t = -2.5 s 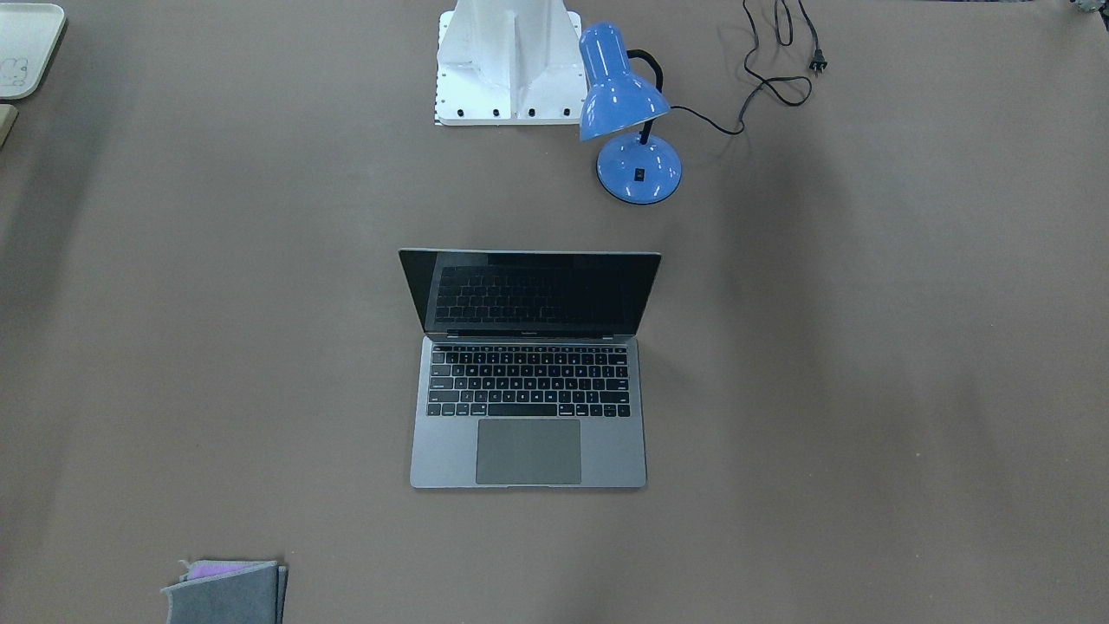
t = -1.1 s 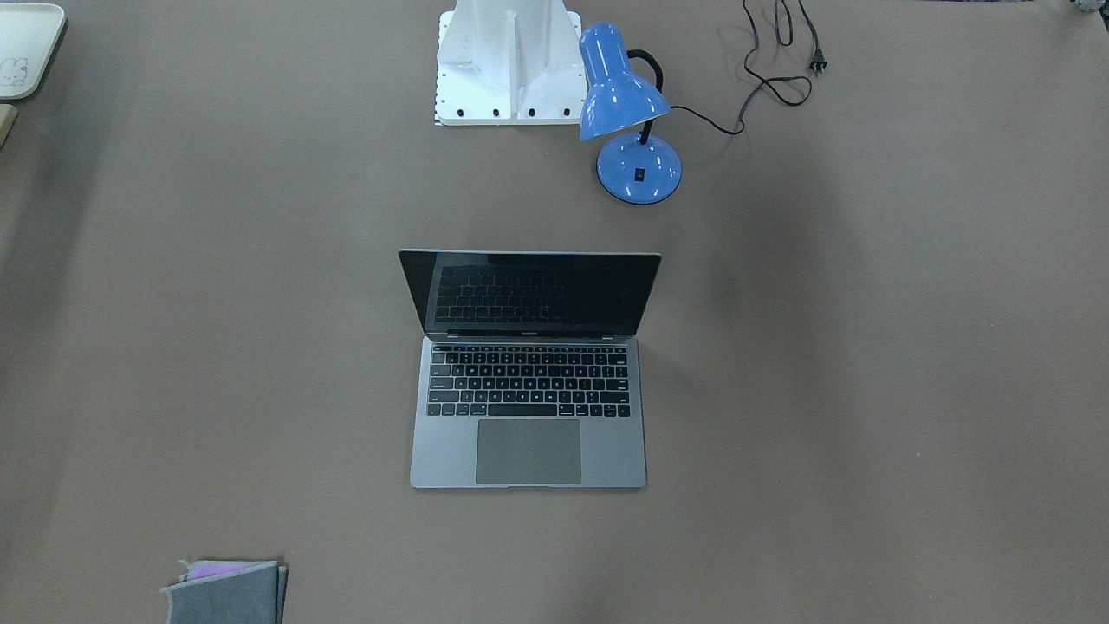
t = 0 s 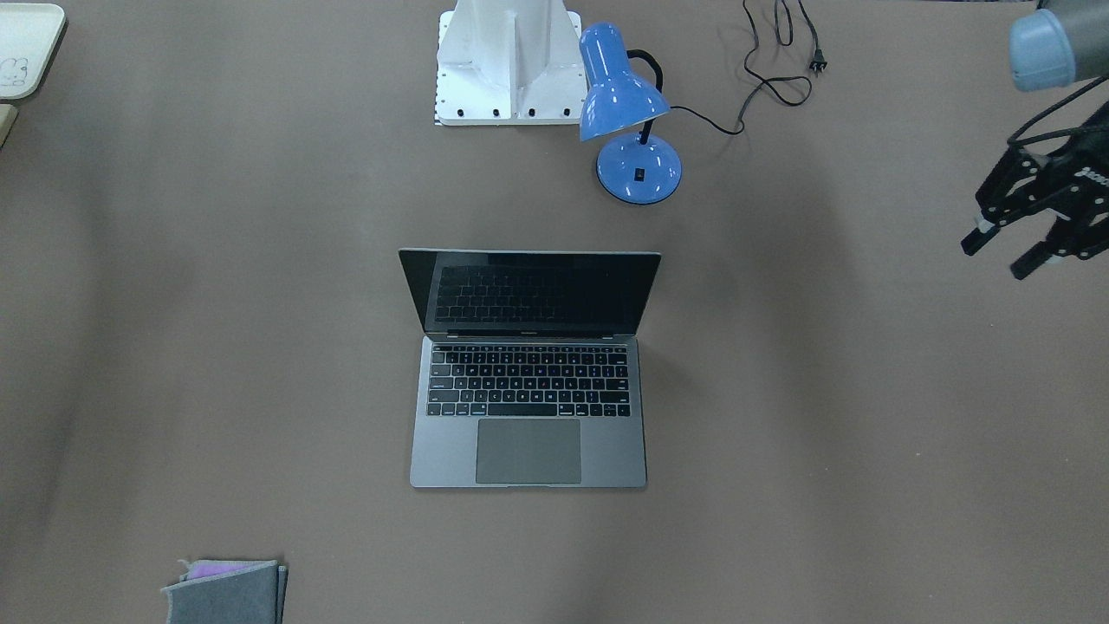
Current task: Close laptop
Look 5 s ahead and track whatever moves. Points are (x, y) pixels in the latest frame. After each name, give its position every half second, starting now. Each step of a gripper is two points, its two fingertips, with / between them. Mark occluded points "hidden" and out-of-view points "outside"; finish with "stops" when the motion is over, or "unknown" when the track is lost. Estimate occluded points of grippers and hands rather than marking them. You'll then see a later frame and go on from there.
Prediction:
silver laptop: (529, 366) (529, 366) (529, 366) (529, 366) (529, 366) (529, 366) (529, 366) (529, 371) (529, 378) (529, 385) (529, 395)
robot's left gripper: (1028, 275)/(964, 245) (852, 245)/(850, 244) (737, 223)/(737, 223) (673, 206)/(673, 206) (612, 196)/(612, 196) (598, 215)/(598, 215) (594, 223)/(594, 223) (596, 236)/(596, 236) (598, 247)/(598, 247) (607, 278)/(607, 278) (614, 306)/(614, 306)
robot's right gripper: outside (97, 190)/(93, 191) (251, 175)/(251, 175) (346, 140)/(346, 140) (382, 143)/(382, 143) (418, 170)/(418, 170) (435, 202)/(435, 202) (446, 222)/(446, 222) (439, 247)/(439, 247) (447, 281)/(447, 281) (450, 297)/(450, 297)

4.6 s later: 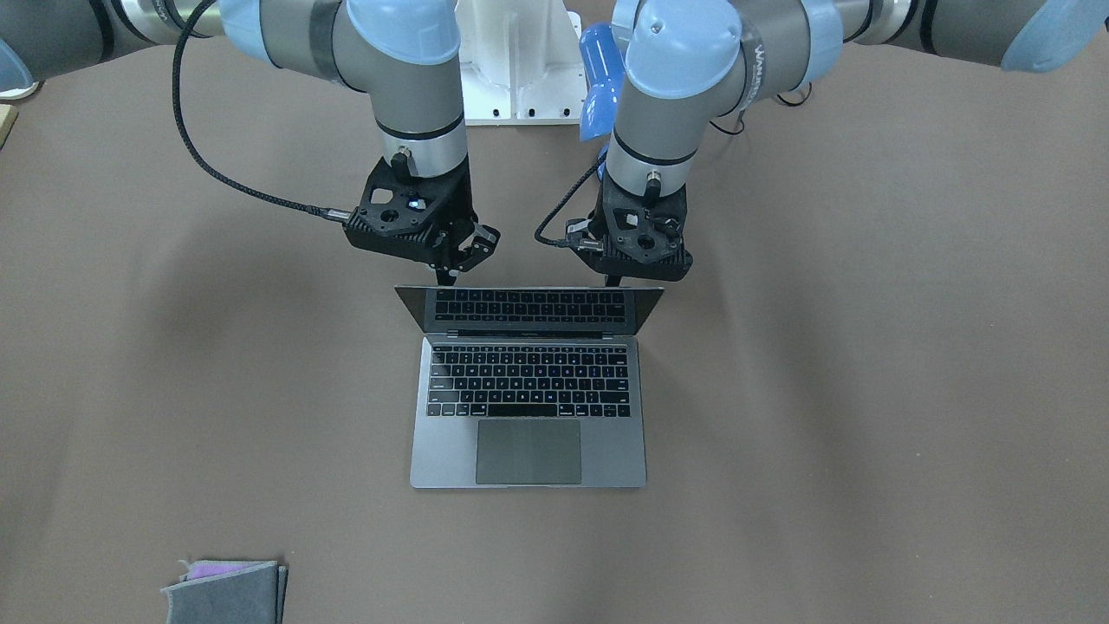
silver laptop: (529, 387) (529, 398) (529, 409) stops
robot's left gripper: (610, 287)/(610, 287) (613, 315)/(613, 315) (615, 353)/(615, 353) (615, 385)/(615, 385) (625, 410)/(625, 410) (633, 439)/(633, 439) (643, 466)/(643, 466) (645, 471)/(645, 471) (637, 469)/(637, 469) (641, 442)/(641, 442) (761, 365)/(718, 356)
robot's right gripper: (448, 286)/(448, 286) (449, 302)/(449, 302) (444, 331)/(444, 331) (453, 367)/(453, 367) (458, 423)/(458, 423) (456, 446)/(456, 446) (453, 458)/(453, 458) (454, 461)/(454, 461) (454, 464)/(454, 464) (387, 457)/(387, 457) (201, 388)/(187, 388)

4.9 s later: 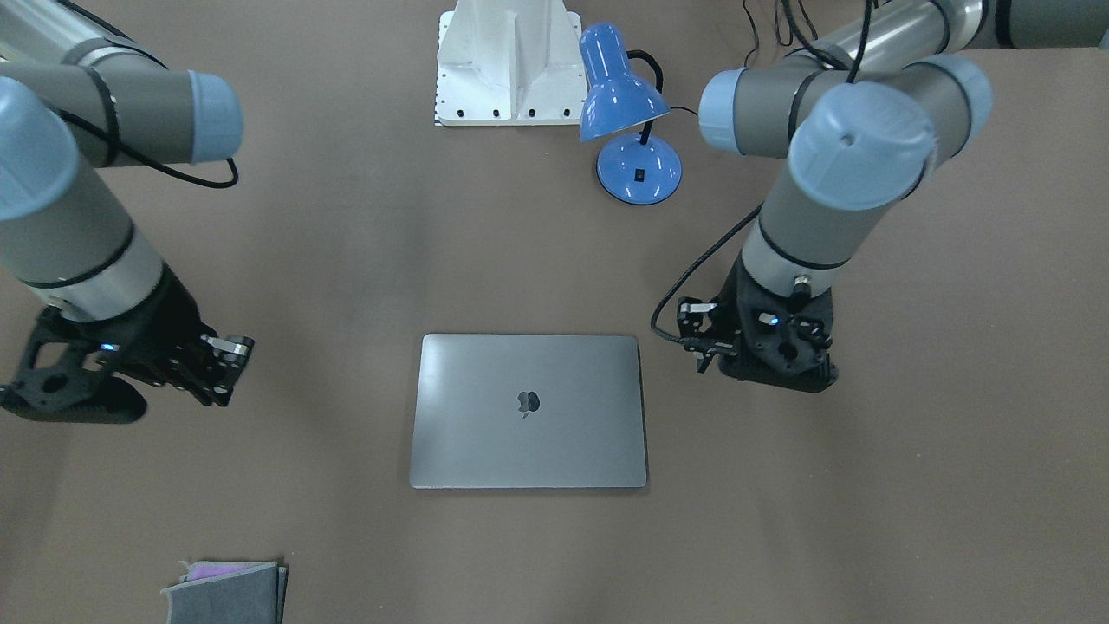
robot's left gripper: (728, 376)/(707, 371) (955, 324)/(864, 303) outside/(1080, 257) outside outside stops
robot's right gripper: (231, 401)/(224, 401) (52, 309)/outside outside outside outside outside outside stops

